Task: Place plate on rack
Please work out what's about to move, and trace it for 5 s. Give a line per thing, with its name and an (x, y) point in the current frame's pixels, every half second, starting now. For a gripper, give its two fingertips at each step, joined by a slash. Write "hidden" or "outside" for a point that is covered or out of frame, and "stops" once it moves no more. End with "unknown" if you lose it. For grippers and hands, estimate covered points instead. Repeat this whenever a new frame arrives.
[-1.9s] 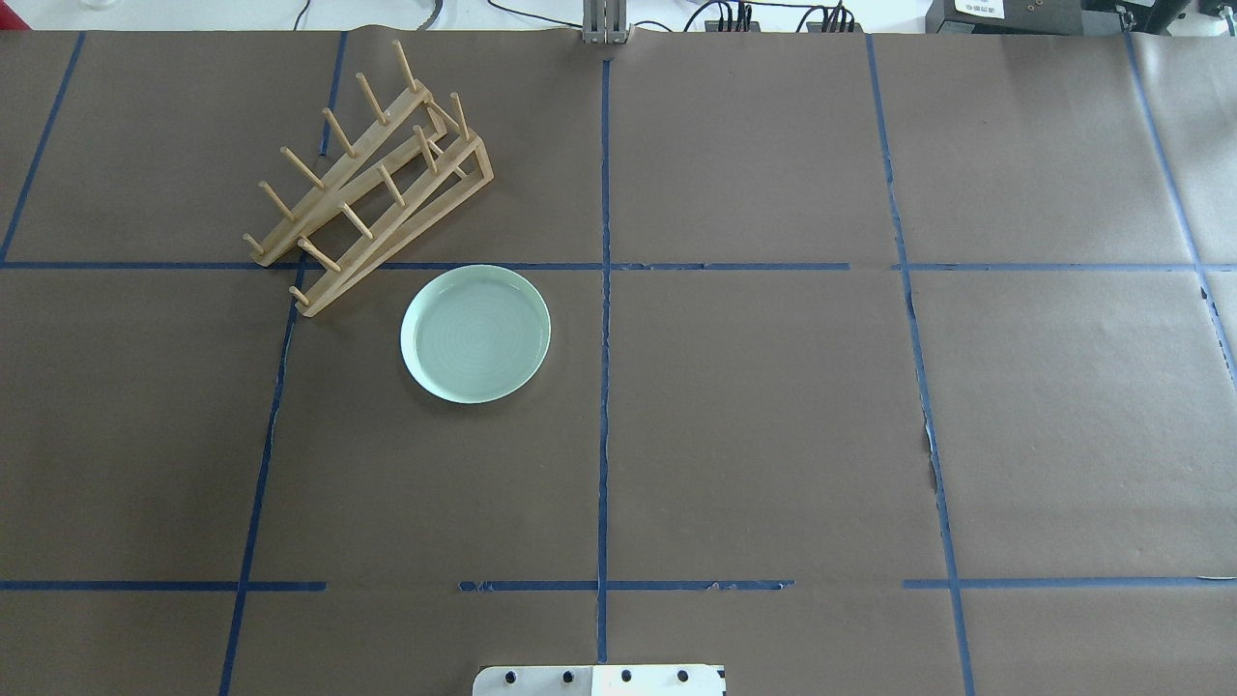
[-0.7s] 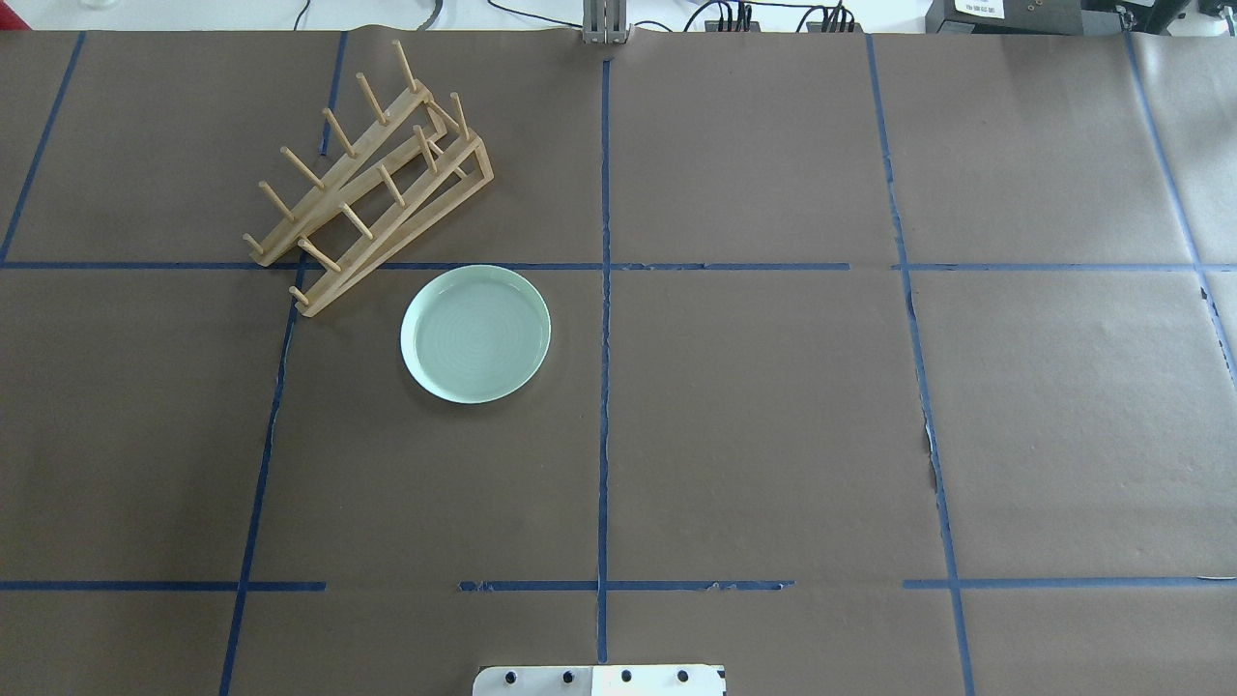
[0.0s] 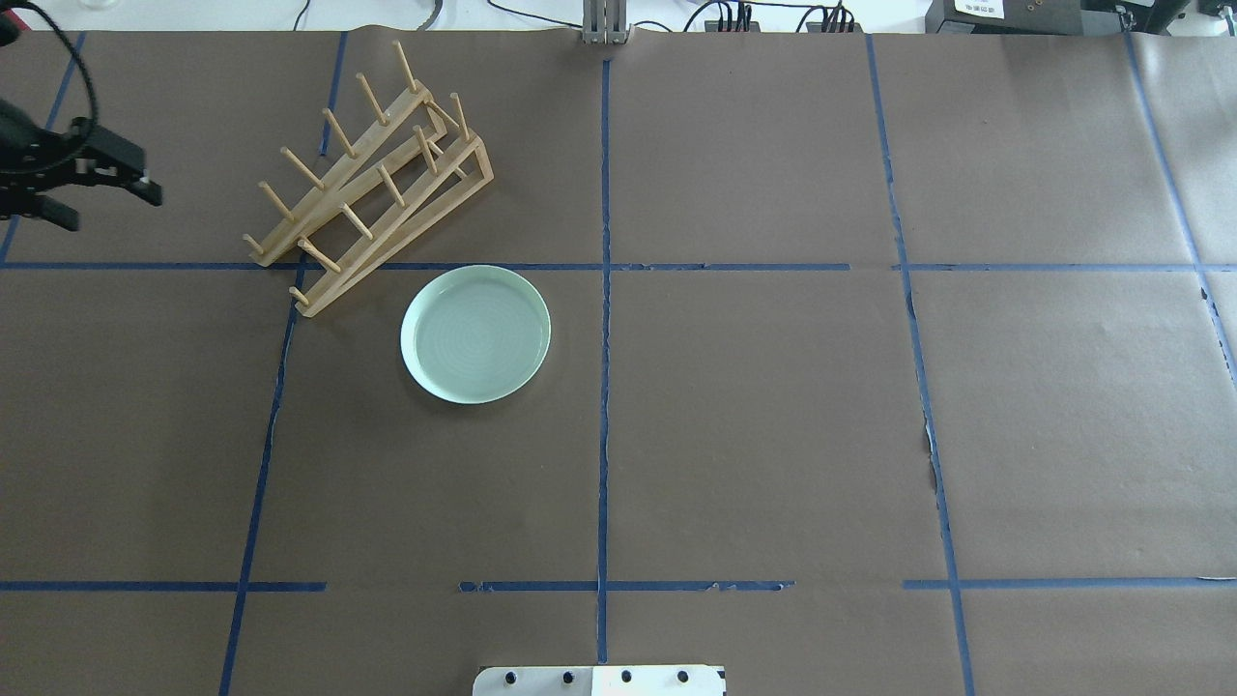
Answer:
pale green plate: (476, 334) (476, 334) (476, 334) (476, 334) (476, 334) (476, 334) (476, 334) (469, 305) (462, 273) (451, 197) (386, 76)
robot's left gripper: (76, 225)/(154, 203) (323, 294)/(401, 275) (432, 289)/(505, 280) (481, 307)/(549, 311) (496, 310)/(557, 316) (508, 315)/(563, 322) (513, 323)/(560, 328) (526, 327)/(544, 329) (535, 282)/(537, 281) (500, 134)/(502, 133) outside

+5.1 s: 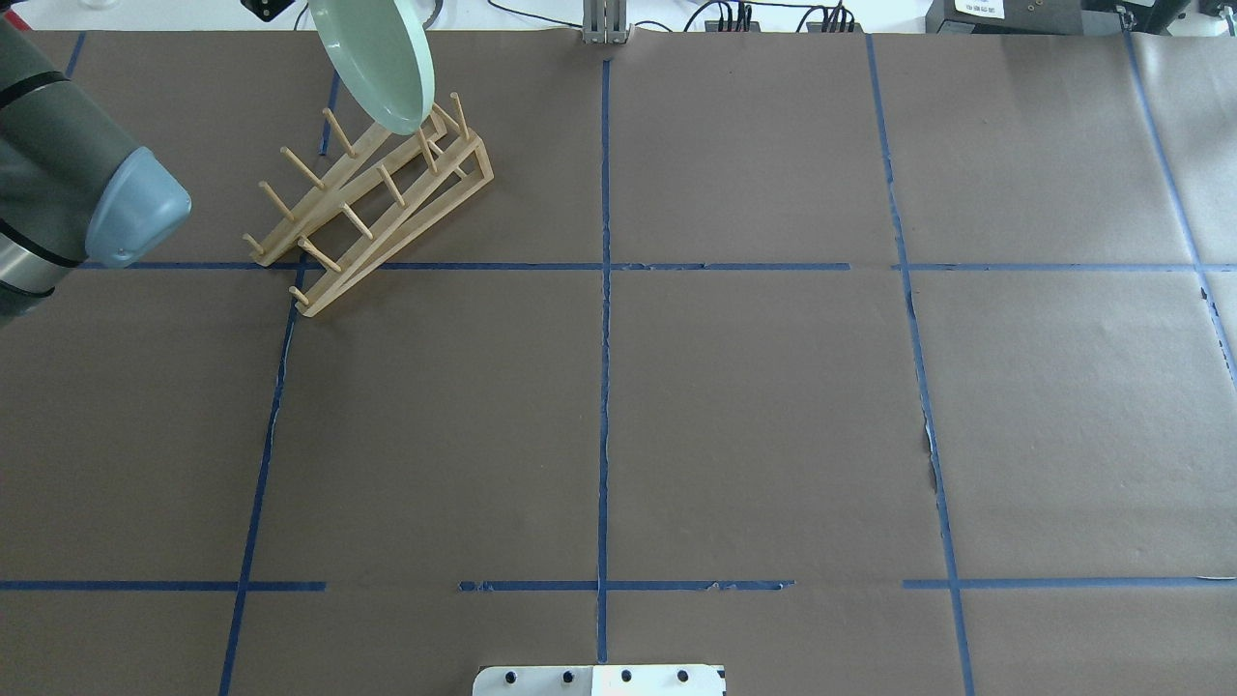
pale green plate: (371, 48) (368, 7) (385, 34) (393, 49) (400, 64) (408, 79) stops
robot's left gripper: outside outside outside outside outside (396, 9)/(397, 7) (408, 33)/(408, 30) (403, 48)/(412, 15) (343, 56)/outside (194, 102)/(261, 67) outside/(25, 174)

